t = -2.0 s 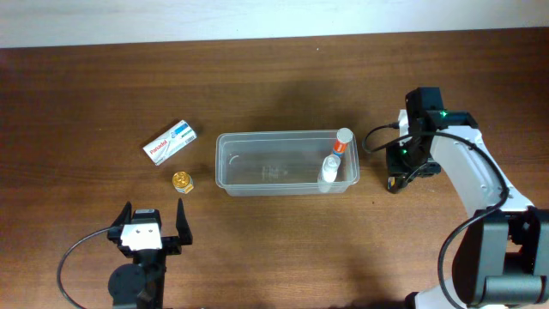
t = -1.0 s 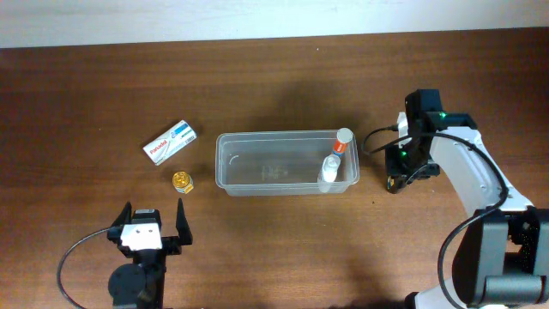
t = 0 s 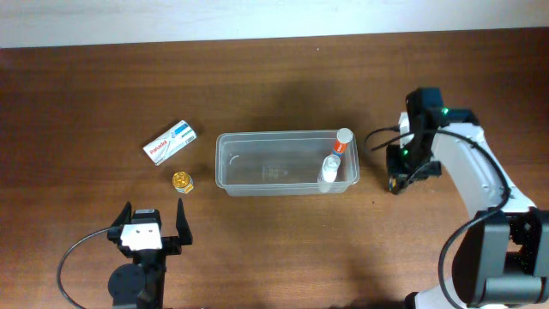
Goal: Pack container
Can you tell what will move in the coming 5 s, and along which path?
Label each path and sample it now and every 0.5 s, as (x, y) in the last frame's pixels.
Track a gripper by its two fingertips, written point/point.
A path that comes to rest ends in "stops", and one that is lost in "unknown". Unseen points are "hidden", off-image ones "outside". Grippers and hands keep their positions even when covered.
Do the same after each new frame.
dark bottle with white cap: (395, 180) (405, 126) (340, 117) hidden (299, 140) (309, 139) (312, 142) (312, 146) (312, 150) stops
robot's right gripper: (397, 174)/(403, 174) (414, 112)/(421, 112) (336, 115)/(343, 114) (298, 126)/(304, 125) (292, 135)/(298, 133) (301, 134)/(307, 133) (307, 139)/(313, 138) (306, 141)/(311, 141) (305, 146)/(311, 145) stops

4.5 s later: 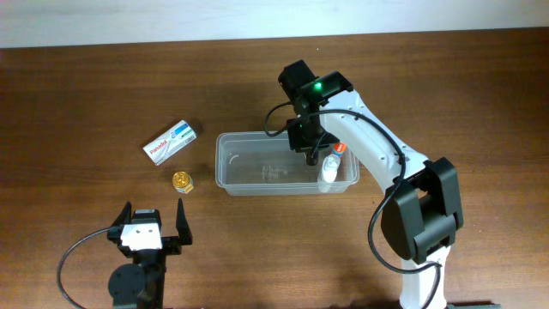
robot's right gripper: (306, 147)/(311, 146) (304, 148)/(313, 147) (304, 151)/(314, 149) (303, 151)/(316, 150) (305, 151)/(313, 150) (306, 150)/(314, 149) (303, 150)/(317, 148) (300, 136)/(316, 134) (330, 96)/(358, 96) (429, 86)/(475, 102) (459, 89)/(505, 110)

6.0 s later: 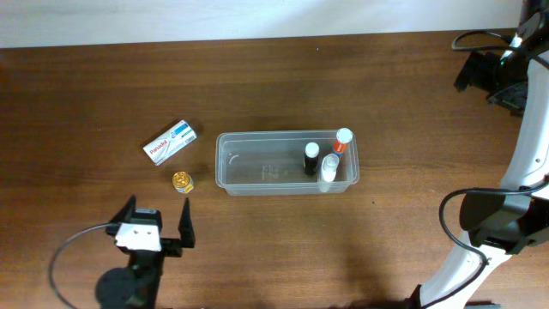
white Panadol box: (170, 142) (170, 142) (170, 142) (170, 142) (170, 142) (170, 142) (169, 142) (169, 143) (168, 118) (202, 106) (239, 118)
robot's left gripper: (134, 194)/(184, 198) (114, 128)/(169, 141) (128, 116)/(172, 130) (154, 127)/(183, 147) (158, 136)/(183, 155) (165, 139)/(184, 155) (167, 138)/(180, 149) (167, 139)/(179, 149) (167, 109)/(180, 121) (199, 92)/(210, 108) (243, 104)/(251, 123)

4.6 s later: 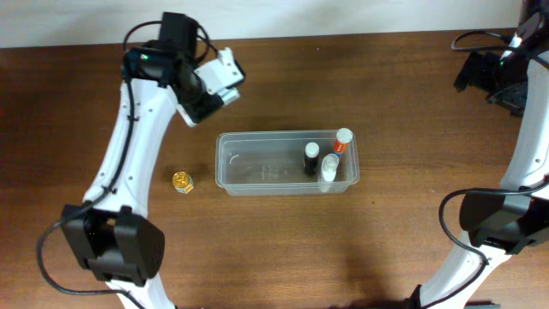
white Panadol box: (208, 104) (247, 121) (251, 136) (254, 147) (253, 156) (254, 157) stops
robot's left gripper: (209, 93)/(219, 110) (246, 109)/(253, 128) (251, 124)/(255, 143) (254, 134)/(257, 153) (254, 146)/(256, 164) (255, 150)/(257, 168) (254, 151)/(255, 170) (254, 149)/(255, 172) (256, 144)/(257, 161) (257, 137)/(257, 137) (258, 154)/(258, 154)

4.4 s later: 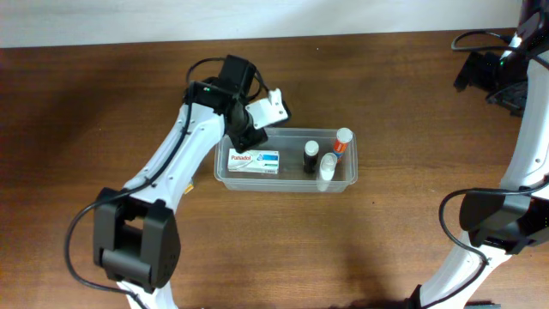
robot's left gripper: (258, 135)/(258, 135) (258, 150)/(258, 150) (253, 170)/(253, 170) (253, 172)/(253, 172) (255, 171)/(255, 171) (257, 168)/(257, 168) (256, 166)/(256, 166) (254, 155)/(254, 155) (254, 153)/(254, 153) (254, 158)/(254, 158) (242, 121)/(242, 121)

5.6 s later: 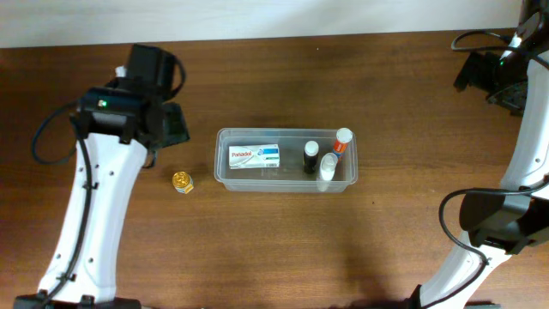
small jar with gold lid: (183, 182) (183, 182) (183, 182) (182, 183) (181, 184) (179, 187) (174, 183) (184, 145) (210, 124) hidden (282, 154)
robot's left gripper: (138, 141)/(174, 132) (159, 178)/(190, 166) (167, 185)/(194, 173) (173, 189)/(197, 178) (168, 196)/(191, 184) (172, 193)/(188, 186) (170, 193)/(184, 188) (167, 135)/(183, 130) (235, 123)/(253, 122) (273, 141)/(290, 141) (277, 155)/(292, 156)

